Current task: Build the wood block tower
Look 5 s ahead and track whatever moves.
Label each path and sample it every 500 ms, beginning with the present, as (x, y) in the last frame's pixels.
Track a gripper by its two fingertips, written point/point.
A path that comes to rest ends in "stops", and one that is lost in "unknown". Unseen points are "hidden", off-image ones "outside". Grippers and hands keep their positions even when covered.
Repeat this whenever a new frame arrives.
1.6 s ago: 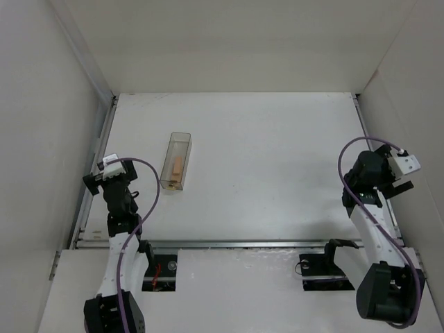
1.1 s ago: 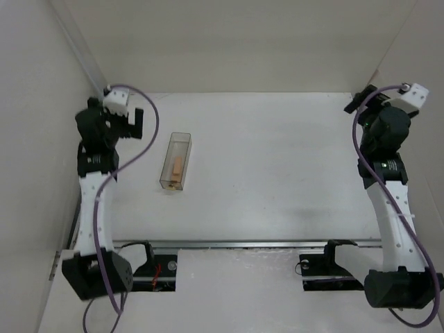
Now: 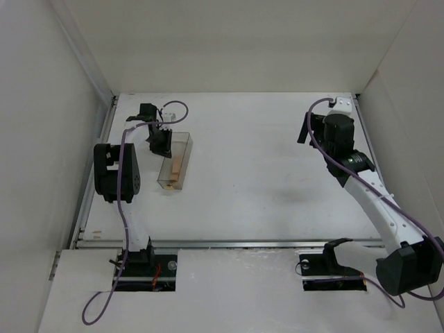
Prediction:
clear plastic box: (176, 161) (179, 157) (183, 154) (187, 155) (188, 160) (187, 160) (187, 160) (198, 157) (183, 151) (166, 151) (170, 162)
wood block: (177, 164) hidden hidden hidden (186, 165) (185, 164) (185, 164) (204, 167) (221, 173) stops
wood block: (174, 173) hidden hidden hidden (177, 173) (177, 173) (178, 173) (190, 171) (199, 174) stops
wood block: (177, 173) hidden hidden hidden (182, 172) (181, 171) (182, 171) (199, 171) (212, 175) stops
robot's left gripper: (169, 156)/(171, 156) (169, 145)/(170, 146) (178, 141)/(182, 146) (191, 150)/(197, 160) (181, 126)/(202, 141) (181, 144)/(200, 155) (186, 148)/(198, 154) (202, 146)/(212, 156) (197, 141)/(208, 150) (163, 152)/(171, 149) (159, 164)/(166, 159)
robot's right gripper: (303, 129)/(329, 133) (306, 129)/(332, 134) (309, 134)/(336, 139) (311, 138)/(337, 144) (311, 140)/(337, 145) (310, 142)/(336, 147) (309, 142)/(335, 147) (309, 142)/(334, 147) (299, 146)/(323, 150) (235, 145)/(256, 144) (216, 165)/(233, 163)

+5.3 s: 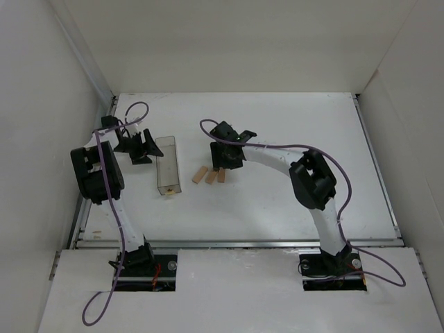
wood block: (221, 173) (224, 173) (236, 152) (241, 143) (237, 148) (236, 148) (236, 149) (231, 151) (226, 167) (228, 169) (230, 170)
robot's left gripper: (152, 161)/(163, 155) (130, 132)/(152, 136) (127, 104)/(153, 116) (213, 95)/(224, 117) (230, 132)/(230, 155) (233, 141)/(232, 155) (235, 144)/(235, 152) (230, 145)/(230, 152) (228, 161)/(229, 167) (229, 162)/(230, 169) (230, 163)/(232, 175)
robot's right gripper: (217, 170)/(231, 168) (222, 172)/(226, 172) (233, 151)/(238, 149) (239, 147)/(241, 141) (234, 152)/(235, 145) (234, 152)/(235, 145) (233, 153)/(234, 147) (237, 159)/(245, 135) (263, 172)/(277, 149) (269, 175)/(285, 154) (269, 176)/(284, 155)

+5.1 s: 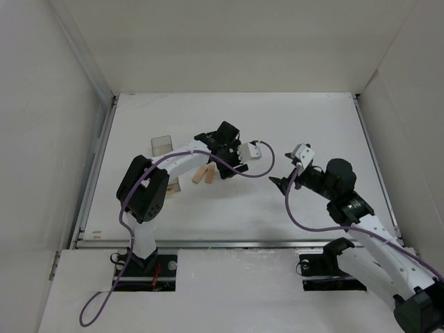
wood block: (200, 174) (200, 174) (200, 174) (200, 174) (196, 168) (197, 150) (219, 133) (225, 137) (227, 137) (243, 136) (256, 147)
robot's left gripper: (229, 162)/(233, 176) (212, 136)/(220, 149) (197, 163)/(205, 170) (197, 171)/(205, 177) (199, 170)/(203, 174) (197, 132)/(201, 137) (218, 133)/(221, 139) (223, 135)/(225, 141) (222, 133)/(225, 139) (215, 128)/(223, 143) (199, 134)/(206, 148)
robot's right gripper: (268, 176)/(283, 155) (269, 173)/(286, 153) (271, 166)/(289, 148) (273, 164)/(293, 146) (274, 163)/(294, 146) (262, 133)/(279, 125) (232, 127)/(241, 126) (223, 132)/(225, 131) (222, 132)/(224, 132) (233, 131)/(236, 131) (257, 145)/(260, 145)

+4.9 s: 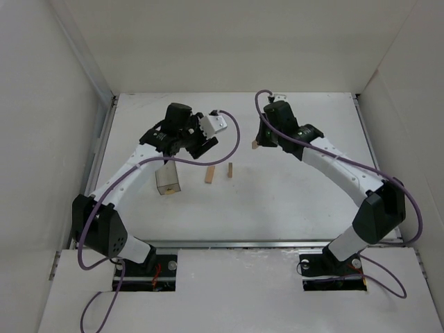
wood block: (257, 142) (250, 165) (245, 169) stops
robot's left gripper: (200, 134)/(208, 148) (193, 141)/(202, 152) (189, 148)/(199, 158) (189, 146)/(199, 156) (189, 146)/(199, 156) (189, 145)/(199, 156) (190, 149)/(200, 160) (203, 167)/(213, 174) (208, 168)/(218, 173) (207, 172)/(212, 174) (209, 146)/(213, 151)
robot's right gripper: (258, 138)/(261, 138) (250, 164)/(253, 164) (242, 164)/(246, 164) (244, 165)/(247, 164) (243, 165)/(246, 165) (242, 165)/(246, 165) (238, 169)/(251, 168) (248, 159)/(264, 160) (265, 162)/(281, 162) (272, 157)/(289, 158) (277, 159)/(293, 159)

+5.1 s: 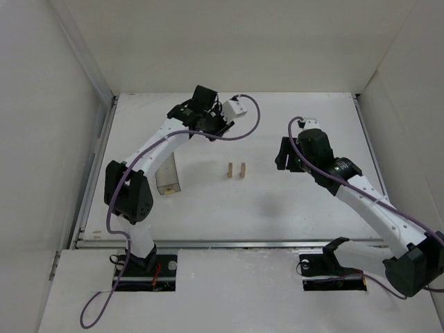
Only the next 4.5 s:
wood block: hidden (237, 151) (237, 160) (236, 163) stops
robot's left gripper: (220, 131)/(223, 136) (239, 153)/(240, 159) (239, 160)/(240, 166) (239, 162)/(240, 167) (238, 163)/(239, 168) (238, 160)/(239, 170) (239, 152)/(243, 167) (126, 101)/(149, 98) (104, 111)/(129, 104) (105, 111)/(131, 105)
robot's right gripper: (277, 159)/(293, 160) (288, 159)/(305, 160) (288, 164)/(305, 164) (288, 165)/(304, 165) (288, 165)/(304, 165) (287, 165)/(304, 165) (286, 164)/(309, 166) (319, 141)/(345, 151) (336, 139)/(362, 153) (338, 139)/(364, 153)

